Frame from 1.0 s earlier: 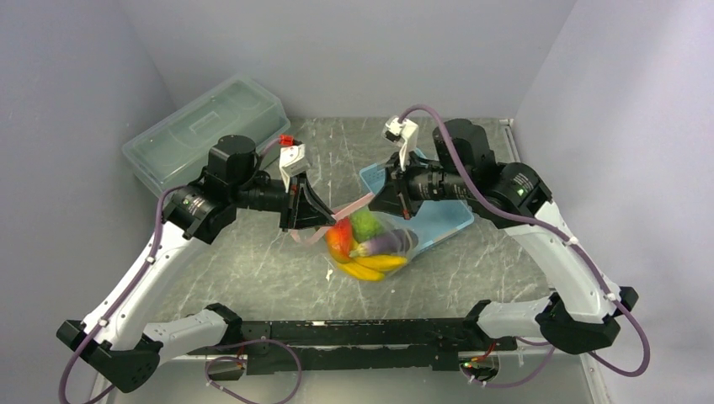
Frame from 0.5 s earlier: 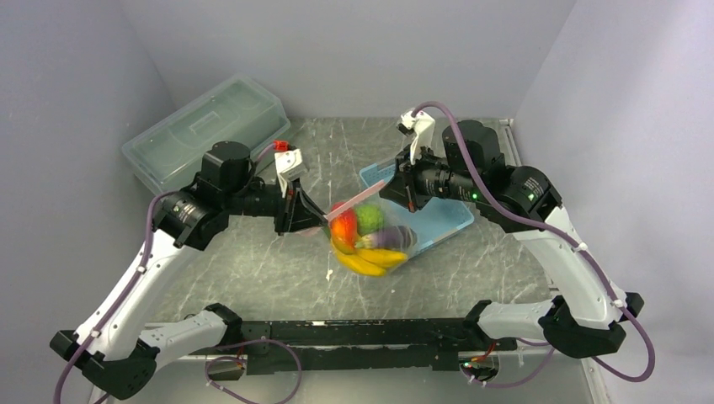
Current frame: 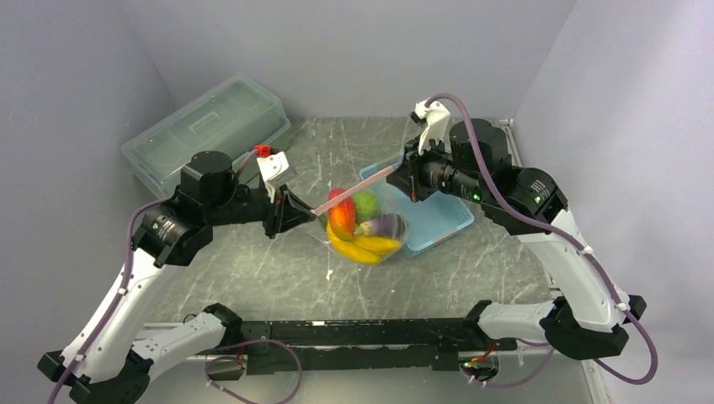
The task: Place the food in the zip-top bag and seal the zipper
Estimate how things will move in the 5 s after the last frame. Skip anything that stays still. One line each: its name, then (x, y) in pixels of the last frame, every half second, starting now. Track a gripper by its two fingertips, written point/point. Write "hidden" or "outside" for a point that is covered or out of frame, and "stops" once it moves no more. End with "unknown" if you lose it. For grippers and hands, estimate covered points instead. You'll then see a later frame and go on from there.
clear zip-top bag of toy food: (361, 220) (366, 209) (373, 207) (401, 208) (375, 225) (375, 230) (369, 229) (370, 227) (370, 227) (352, 216) (319, 199)
robot's left gripper: (313, 213)/(314, 215) (298, 218)/(300, 220) (291, 209)/(295, 215) (277, 180)/(300, 201) (299, 168)/(320, 198) (330, 174)/(338, 209) (341, 186)/(341, 219) (344, 196)/(344, 218) (344, 206)/(344, 206) (336, 199)/(336, 199) (312, 177)/(312, 177)
robot's right gripper: (390, 176)/(391, 176) (406, 162)/(406, 162) (405, 161)/(405, 161) (404, 169)/(404, 169) (394, 184)/(395, 184) (391, 191)/(391, 191) (382, 188)/(382, 187) (376, 184)/(376, 184) (375, 184)/(375, 184) (380, 176)/(387, 169) (384, 178)/(401, 166)

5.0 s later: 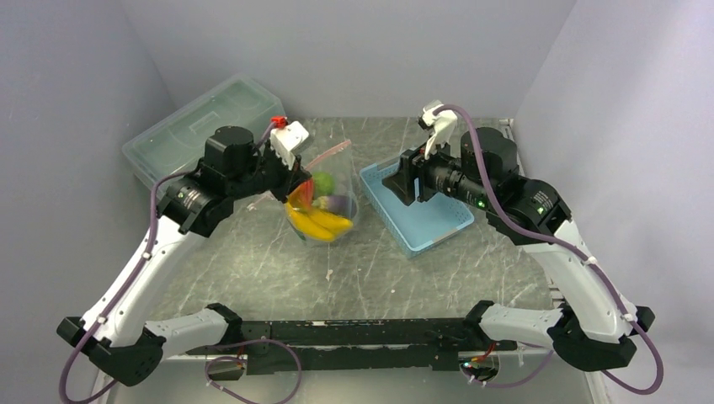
clear zip-top bag of toy food: (316, 198) (298, 191) (309, 195) (315, 202) (321, 209) (323, 215) (322, 221) stops
robot's left gripper: (310, 175)/(310, 175) (297, 159)/(297, 159) (314, 169)/(314, 169) (335, 208)/(335, 208) (330, 232)/(332, 234) (327, 236)/(338, 245) (323, 226)/(342, 240) (310, 206)/(338, 226) (288, 192)/(321, 209) (263, 190)/(300, 205) (259, 194)/(296, 208)
robot's right gripper: (384, 179)/(402, 166) (382, 187)/(403, 174) (387, 193)/(408, 181) (388, 199)/(410, 188) (390, 209)/(413, 200) (388, 209)/(411, 201) (387, 209)/(411, 201) (393, 203)/(420, 196) (399, 193)/(429, 187) (416, 186)/(447, 182) (424, 190)/(456, 186)

